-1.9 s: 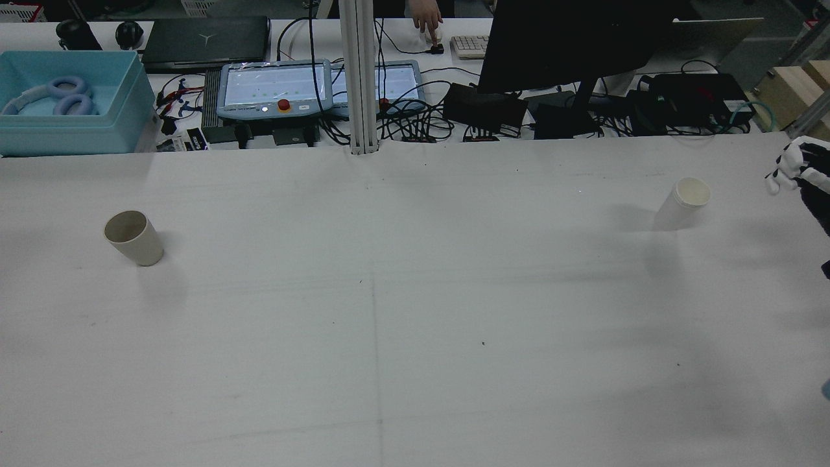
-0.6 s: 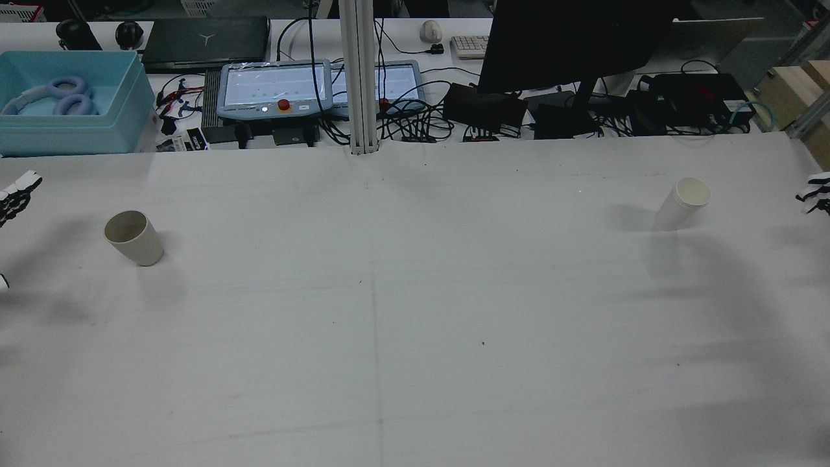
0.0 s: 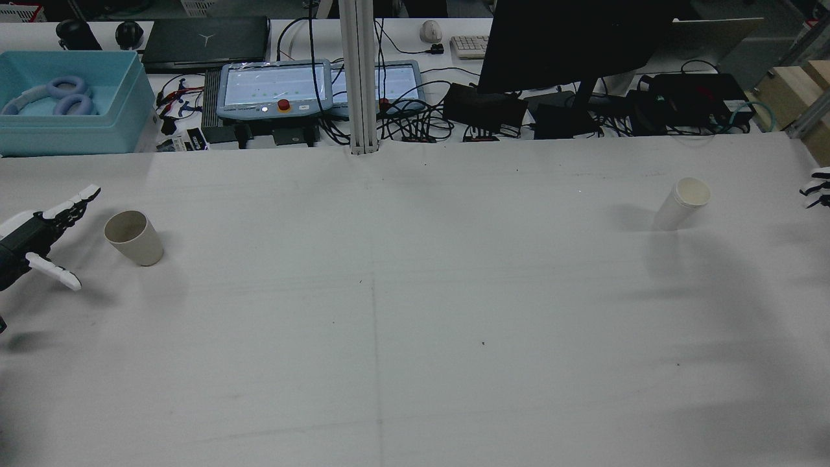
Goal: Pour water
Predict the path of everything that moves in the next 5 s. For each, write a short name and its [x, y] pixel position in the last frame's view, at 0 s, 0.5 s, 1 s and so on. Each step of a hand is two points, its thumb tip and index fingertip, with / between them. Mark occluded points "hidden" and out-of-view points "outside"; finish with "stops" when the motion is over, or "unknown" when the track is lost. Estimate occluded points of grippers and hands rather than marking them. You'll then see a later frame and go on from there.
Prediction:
beige paper cup: [134, 239] [134, 239] [136, 237] [136, 238] [138, 233] [141, 226] [154, 217] [176, 202] [194, 186] [206, 176] [209, 172]
left robot hand: [79, 287]/[100, 188] [119, 286]/[139, 194] [138, 277]/[157, 187] [142, 278]/[161, 186] [153, 265]/[167, 185] [166, 246]/[173, 185] [180, 236]/[192, 181] [203, 222]/[220, 168] [222, 208]/[240, 151] [234, 197]/[252, 139] [238, 193]/[256, 136]
right robot hand: [829, 223]/[811, 175] [829, 226]/[818, 176] [829, 233]/[827, 182] outside outside outside outside [829, 223]/[814, 175] [798, 219]/[788, 167] [742, 212]/[742, 154] [704, 228]/[708, 166]

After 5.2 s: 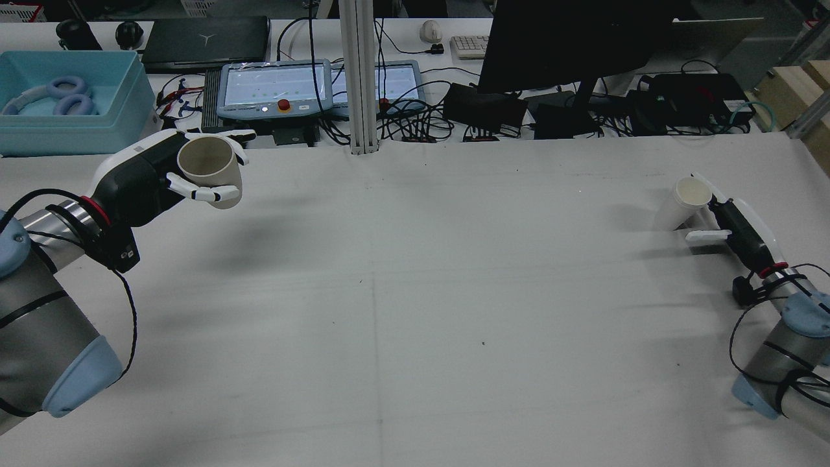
beige paper cup: [210, 171] [210, 170] [210, 169] [208, 170] [218, 166] [339, 203] [463, 265] [496, 267] [498, 262] [478, 263] [465, 259]
white paper cup: [682, 205] [682, 205] [682, 206] [685, 210] [711, 176] [706, 111] [686, 77] [624, 106] [561, 168] [531, 212] [527, 210]
left robot hand: [239, 192]/[257, 135] [239, 191]/[258, 134] [239, 190]/[258, 133] [235, 191]/[254, 135] [246, 187]/[266, 129] [361, 227]/[377, 172] [481, 293]/[490, 240] [511, 295]/[519, 244] [514, 289]/[523, 240] [495, 287]/[502, 238] [480, 283]/[486, 236]
right robot hand: [686, 236]/[691, 175] [674, 235]/[676, 177] [667, 230]/[667, 181] [660, 221]/[668, 201] [687, 184]/[693, 162] [675, 128]/[686, 93] [647, 112]/[662, 56] [604, 141]/[601, 79] [561, 198]/[539, 132] [542, 240]/[514, 179] [540, 236]/[510, 178]

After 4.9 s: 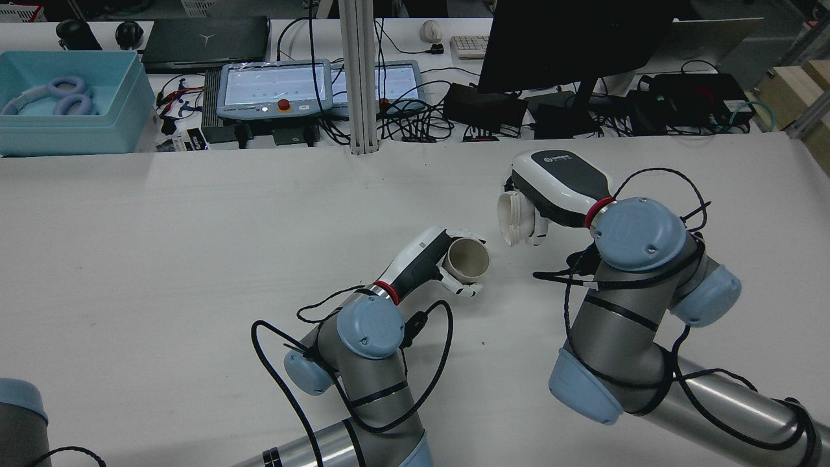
beige paper cup: [466, 265] [461, 242] [455, 218] [427, 196] [320, 185] [207, 200] [154, 210] [101, 220] [69, 248] [65, 255] [64, 256]
white paper cup: [521, 218] [554, 187] [702, 153] [820, 126] hidden hidden hidden hidden hidden hidden hidden
left robot hand: [481, 288]/[486, 241] [477, 267]/[484, 219] [473, 242]/[482, 194] [447, 219]/[460, 171] [343, 206]/[358, 159] [230, 219]/[248, 172] [178, 227]/[194, 179] [126, 236]/[142, 186] [81, 277]/[109, 209] [68, 286]/[101, 213] [42, 265]/[63, 186]
right robot hand: [534, 244]/[504, 185] [566, 213]/[534, 154] [700, 182]/[680, 130] [805, 157]/[795, 112] outside outside outside outside outside outside outside

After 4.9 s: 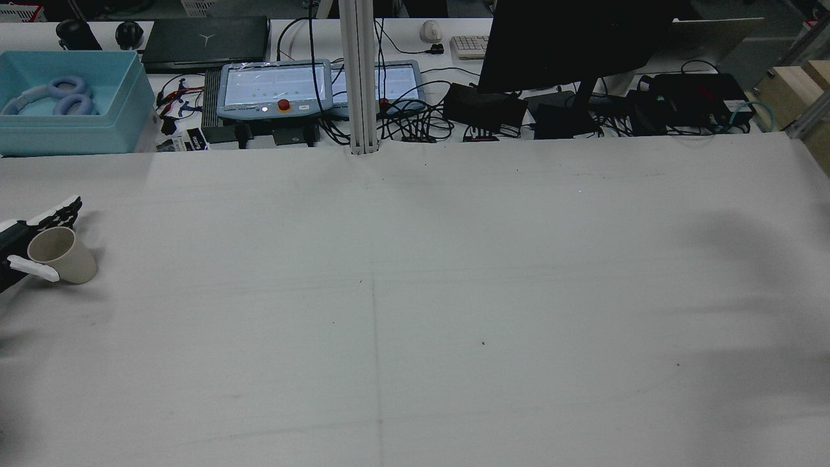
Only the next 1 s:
left robot hand: [57, 279]/[80, 197] [0, 227]/[13, 153] outside

